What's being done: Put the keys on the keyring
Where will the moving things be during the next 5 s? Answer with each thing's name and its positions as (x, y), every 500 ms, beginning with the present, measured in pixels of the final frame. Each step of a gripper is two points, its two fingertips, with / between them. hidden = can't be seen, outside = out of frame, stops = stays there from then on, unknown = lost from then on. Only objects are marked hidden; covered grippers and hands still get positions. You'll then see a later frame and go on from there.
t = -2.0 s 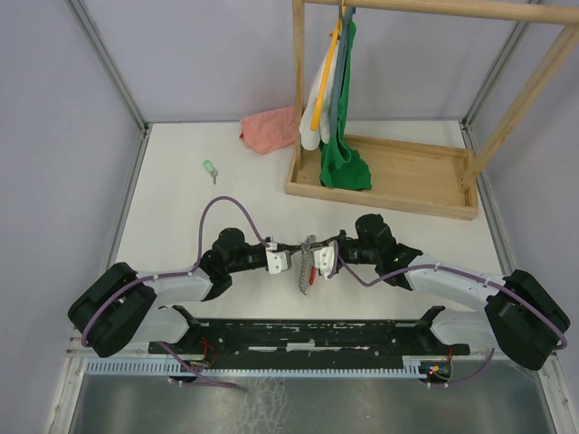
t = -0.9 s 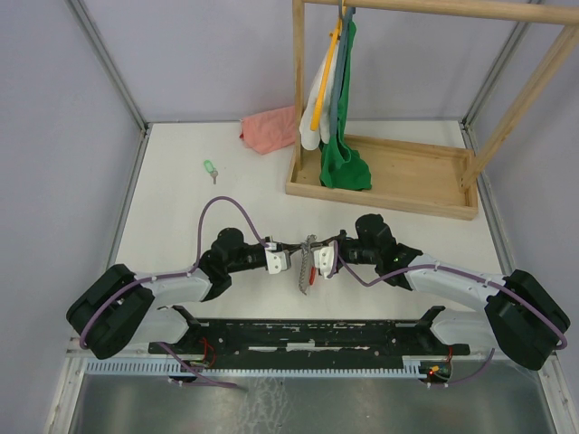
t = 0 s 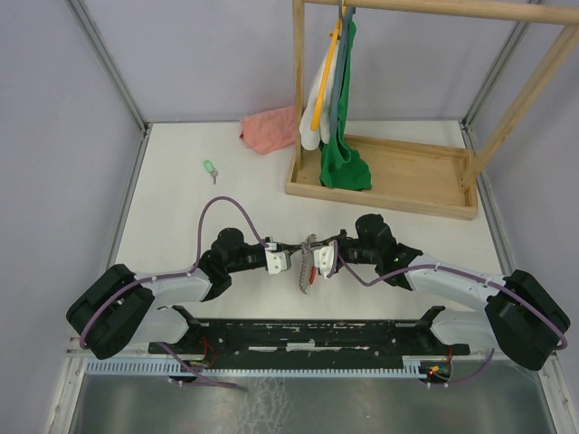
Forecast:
large keyring with red handle: (308, 263) (308, 262) (308, 262) (309, 262) (309, 262) (309, 263) (308, 266) (309, 264) (309, 257) (308, 251) (304, 244)
small tagged key: (304, 248) (304, 248) (304, 248) (304, 248) (305, 248) (305, 248) (305, 250) (304, 249) (301, 246) (300, 241) (298, 232)
robot's right gripper: (311, 245)/(311, 245) (311, 245)/(311, 245) (311, 245)/(311, 245) (310, 245)/(310, 245) (310, 245)/(310, 245) (310, 246)/(310, 246) (308, 248)/(308, 248) (308, 248)/(308, 248) (308, 243)/(308, 243) (306, 235)/(306, 235) (303, 228)/(303, 228)

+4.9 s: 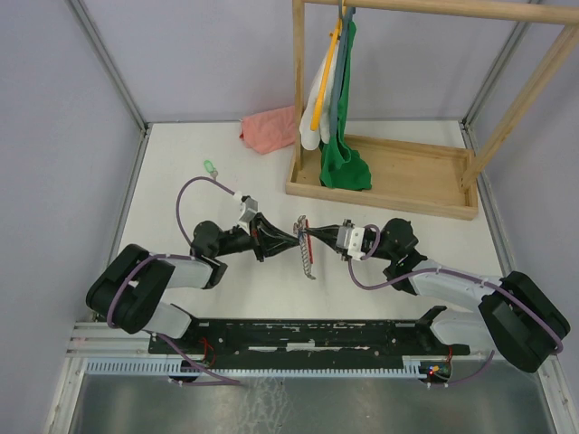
large keyring with red handle: (306, 247) (302, 243) (304, 251) (306, 258) (304, 259) (311, 261) (303, 247) (300, 252) (302, 253) stops
small tagged key: (299, 235) (296, 232) (297, 237) (299, 243) (299, 246) (305, 237) (294, 225) (300, 231) (299, 233) (302, 234) (303, 236)
robot's left gripper: (299, 241)/(299, 241) (287, 238)/(289, 245) (285, 229)/(288, 239) (294, 240)/(294, 246) (297, 242)/(297, 242) (303, 243)/(303, 243) (292, 244)/(292, 247) (288, 240)/(289, 246) (294, 236)/(295, 241) (298, 235)/(299, 238) (301, 239)/(301, 239)
robot's right gripper: (304, 230)/(304, 230) (306, 232)/(306, 232) (307, 244)/(307, 244) (306, 245)/(306, 245) (305, 246)/(305, 246) (302, 243)/(302, 243) (303, 233)/(303, 233) (303, 233)/(303, 233) (302, 235)/(302, 235) (302, 237)/(302, 237) (302, 240)/(302, 240)

